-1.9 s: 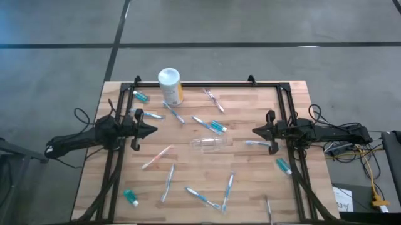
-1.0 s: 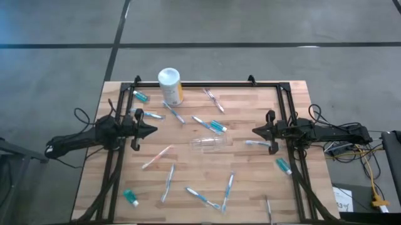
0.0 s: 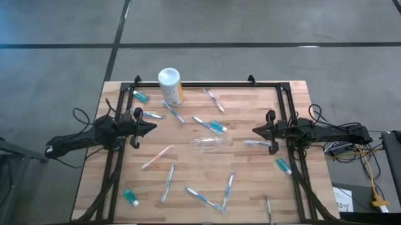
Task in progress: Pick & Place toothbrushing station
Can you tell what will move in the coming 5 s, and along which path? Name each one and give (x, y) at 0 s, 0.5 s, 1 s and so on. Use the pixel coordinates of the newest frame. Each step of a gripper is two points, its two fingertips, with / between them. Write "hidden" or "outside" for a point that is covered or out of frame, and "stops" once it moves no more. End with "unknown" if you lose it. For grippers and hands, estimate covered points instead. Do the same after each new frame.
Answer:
robot's left gripper: (157, 126)/(157, 126) (156, 124)/(156, 124) (155, 124)/(155, 125) (150, 112)/(150, 112) (156, 101)/(156, 101) (169, 101)/(169, 101) (152, 94)/(152, 94) (143, 92)/(142, 96) (141, 96)/(141, 103) (143, 95)/(144, 101) (140, 92)/(144, 98)

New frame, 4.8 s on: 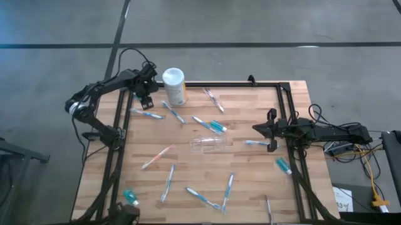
teal toothpaste tube: (141, 96) hidden hidden hidden (140, 97) (142, 98) hidden (157, 86) (177, 100) (202, 117) (211, 121)
robot's left gripper: (144, 93)/(146, 100) (140, 93)/(144, 99) (138, 90)/(140, 97) (142, 92)/(144, 99) (143, 97)/(146, 102) (146, 95)/(147, 97) (146, 82)/(148, 83) (156, 81)/(157, 83) (180, 99)/(181, 102) (207, 114)/(207, 118) (216, 119)/(216, 122)
robot's right gripper: (252, 127)/(252, 127) (252, 127)/(252, 127) (252, 127)/(252, 127) (252, 127)/(252, 127) (252, 127)/(252, 127) (252, 127)/(252, 127) (252, 127)/(252, 127) (252, 130)/(252, 129) (246, 127)/(246, 123) (225, 126)/(225, 115) (212, 126)/(212, 114)

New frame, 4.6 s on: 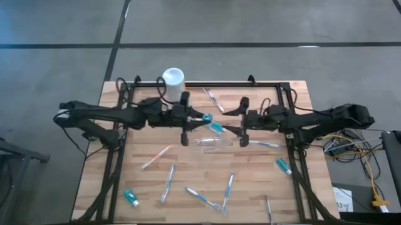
robot's left gripper: (211, 117)/(211, 120) (217, 119)/(217, 122) (218, 117)/(218, 120) (217, 115)/(218, 118) (218, 113)/(218, 116) (217, 114)/(218, 117) (217, 114)/(218, 117) (217, 114)/(218, 121) (204, 117)/(204, 127) (193, 120)/(195, 128) (201, 122)/(203, 131)
robot's right gripper: (221, 126)/(221, 115) (211, 125)/(212, 114) (212, 127)/(212, 117) (212, 130)/(212, 119) (212, 129)/(212, 119) (212, 128)/(212, 118) (211, 123)/(212, 117) (212, 122)/(212, 118) (215, 122)/(215, 118) (220, 119)/(221, 115) (214, 119)/(214, 116)

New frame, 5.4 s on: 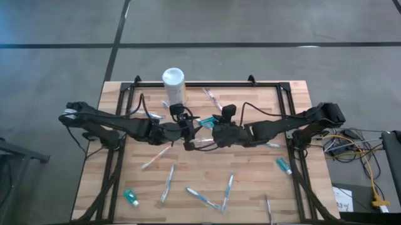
teal toothpaste tube: (207, 121) (206, 121) (205, 120) (201, 118) (194, 126) (196, 130) stops
robot's left gripper: (199, 116)/(202, 124) (203, 117)/(204, 126) (204, 118)/(205, 122) (197, 112)/(198, 116) (187, 127)/(188, 131) (192, 130)/(192, 134) stops
robot's right gripper: (212, 120)/(213, 116) (211, 121)/(211, 118) (211, 121)/(212, 118) (216, 119)/(218, 112) (226, 135)/(225, 126) (210, 135)/(209, 123) (203, 134)/(202, 120) (202, 134)/(201, 124) (202, 134)/(201, 128) stops

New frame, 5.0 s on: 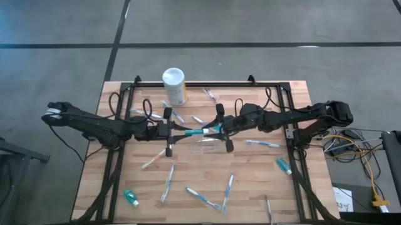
teal toothpaste tube: (197, 132) (202, 130) (206, 128) hidden hidden (204, 141) (203, 140) (202, 139) stops
robot's left gripper: (192, 129)/(192, 133) (192, 129)/(192, 132) (185, 125)/(185, 137) (179, 136)/(179, 138) (175, 137)/(175, 137) stops
robot's right gripper: (204, 136)/(202, 130) (204, 134)/(203, 130) (213, 132)/(212, 128) (218, 129)/(218, 125) (212, 137)/(212, 134) (209, 142)/(208, 138) (209, 139)/(209, 136) (210, 137)/(209, 134) (210, 137)/(209, 133) (210, 137)/(210, 134) (207, 138)/(205, 133)

